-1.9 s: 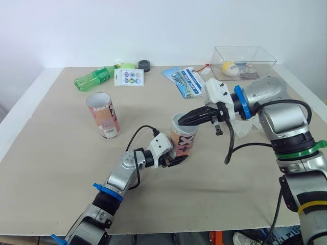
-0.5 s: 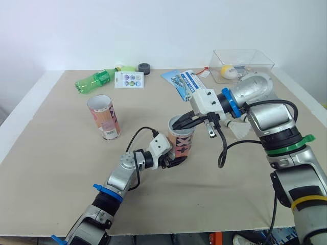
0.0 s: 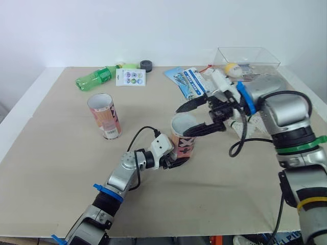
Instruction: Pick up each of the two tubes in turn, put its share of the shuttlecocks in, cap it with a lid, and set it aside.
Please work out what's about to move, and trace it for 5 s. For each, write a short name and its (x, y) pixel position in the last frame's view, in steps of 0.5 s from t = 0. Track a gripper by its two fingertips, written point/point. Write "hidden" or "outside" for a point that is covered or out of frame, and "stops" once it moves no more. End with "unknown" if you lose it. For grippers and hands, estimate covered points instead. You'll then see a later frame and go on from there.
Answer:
pink patterned tube: (183, 137) (184, 137) (181, 136) (174, 138) (175, 138) (175, 138) (171, 139) (163, 138) (164, 138) (175, 132) (200, 119)
white round lid: (184, 124) (189, 123) (184, 122) (175, 125) (176, 125) (176, 125) (172, 126) (162, 124) (165, 124) (177, 118) (206, 104)
left gripper: (181, 140)/(190, 157) (178, 140)/(186, 159) (168, 141)/(176, 161) (163, 146)/(171, 166) (160, 147)/(168, 168) (161, 146)/(170, 167) (150, 145)/(159, 166) (149, 147)/(158, 168) (148, 148)/(157, 169) (148, 147)/(157, 169) (151, 147)/(159, 169)
right gripper: (183, 134)/(175, 112) (205, 140)/(210, 120) (182, 161)/(190, 142) (171, 164)/(179, 145) (166, 163)/(176, 144) (163, 161)/(175, 143) (160, 161)/(172, 143) (157, 160)/(167, 141) (156, 160)/(167, 141) (162, 153)/(176, 137) (181, 138)/(199, 126)

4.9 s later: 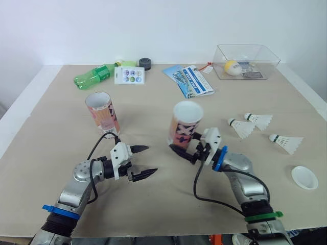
pink patterned tube: (184, 126) (263, 89) (324, 117) hidden hidden hidden hidden hidden hidden hidden hidden
white round lid: (188, 111) (276, 75) hidden hidden hidden hidden hidden hidden hidden hidden hidden
left gripper: (149, 147)/(158, 169) (156, 145)/(163, 168) (158, 141)/(163, 163) (165, 141)/(169, 165) (171, 141)/(176, 167) (172, 142)/(176, 169) (172, 143)/(176, 169) (172, 143)/(176, 168) (162, 137)/(171, 159) (125, 132)/(145, 145) (95, 135)/(118, 138)
right gripper: (169, 145)/(185, 133) (231, 106)/(253, 101) (318, 113)/(326, 115) outside outside outside outside (290, 165)/(308, 161) (200, 140)/(213, 124) (167, 151)/(167, 128) (163, 149)/(165, 126)

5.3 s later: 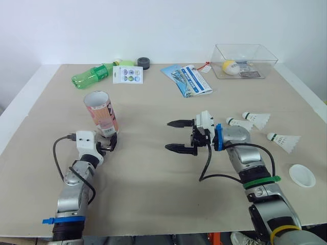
pink patterned tube: (103, 115) (101, 112) (101, 113) (104, 114) (141, 123) (159, 126) (171, 127) (176, 128) (178, 129) (178, 128) (178, 125)
white shuttlecock: (241, 127) (241, 127) (241, 127) (241, 127) hidden hidden (245, 128) (246, 127) (246, 124) (237, 116) (214, 98)
white shuttlecock: (286, 141) (286, 141) (286, 141) (286, 141) (291, 144) stops
white shuttlecock: (258, 119) (258, 119) (258, 119) (258, 119) (263, 121) stops
white round lid: (304, 177) (304, 177) (304, 177) (304, 177) (309, 180) hidden hidden hidden hidden (310, 181) (310, 181)
left gripper: (93, 129)/(116, 132) (97, 122)/(119, 126) (98, 122)/(119, 127) (100, 122)/(119, 129) (133, 129)/(144, 142) (150, 131)/(156, 146) (160, 132)/(164, 148) (165, 133)/(168, 149) (166, 134)/(169, 150) (167, 133)/(170, 149) (167, 131)/(171, 146)
right gripper: (165, 146)/(167, 124) (166, 145)/(169, 123) (166, 145)/(169, 123) (167, 140)/(171, 118) (190, 119)/(204, 106) (209, 122)/(227, 113) (226, 133)/(246, 124) (235, 134)/(251, 127) (237, 129)/(247, 125) (231, 121)/(236, 118) (212, 109)/(217, 103)

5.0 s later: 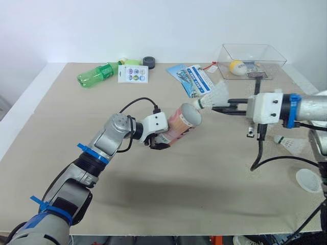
white shuttlecock: (214, 98) (200, 107) (190, 116) (189, 119) stops
white shuttlecock: (293, 145) (293, 145) (293, 145) (293, 145) (293, 145) (293, 145) (293, 145) (293, 145) (293, 143) (275, 116) (231, 91)
right gripper: (212, 109)/(217, 103) (200, 117)/(208, 109) (225, 102)/(243, 83) (254, 122)/(277, 108) (275, 139)/(300, 131) (288, 146)/(315, 141) (285, 146)/(311, 144) (282, 146)/(300, 144) (281, 143)/(289, 143) (264, 120)/(271, 118) (223, 101)/(230, 95)

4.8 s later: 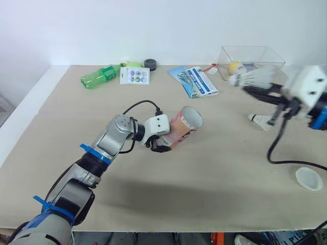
white shuttlecock: (253, 79) (197, 109) (190, 115) (190, 115) (190, 116) (190, 116) (189, 116) (190, 116) (191, 116) hidden hidden
white shuttlecock: (265, 121) (265, 121) (265, 121) (265, 121) (265, 121) (265, 120) (262, 102) (212, 91) (198, 110) (191, 115) hidden
right gripper: (243, 88)/(249, 85) (194, 119)/(201, 111) (197, 112)/(195, 79) (247, 114)/(268, 102) (253, 128)/(273, 124) (257, 124)/(263, 124) (258, 110)/(264, 108) (216, 101)/(223, 95) (206, 118)/(207, 100) (199, 123)/(193, 97) (188, 124)/(185, 113)

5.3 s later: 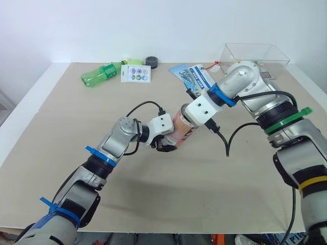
pink patterned tube: (183, 126) (183, 126) (185, 125) (179, 130) (177, 138) (189, 145) (191, 146) (192, 146) (192, 144) (187, 135) (189, 135)
white shuttlecock: hidden hidden (193, 115) (182, 120) (178, 128) (190, 137) (193, 138) (193, 138) (194, 135) (188, 125) (190, 124)
white round lid: hidden hidden (312, 180) (312, 180) (312, 180) (309, 176) (308, 175) (306, 173) (294, 158) (265, 116) (208, 99)
left gripper: (173, 132)/(177, 148) (173, 132)/(177, 148) (174, 131)/(178, 148) (173, 135)/(181, 151) (174, 141)/(184, 158) (185, 149)/(194, 167) (186, 150)/(196, 168) (187, 150)/(197, 168) (188, 148)/(197, 165) (183, 138)/(193, 155) (186, 138)/(196, 156)
right gripper: (181, 125)/(179, 122) (179, 128)/(177, 125) (188, 116)/(186, 114) (205, 120)/(212, 110) (225, 132)/(238, 116) (274, 167)/(288, 151) (290, 179)/(304, 164) (293, 182)/(300, 175) (289, 165)/(292, 161) (266, 127)/(267, 122) (214, 110)/(213, 106)

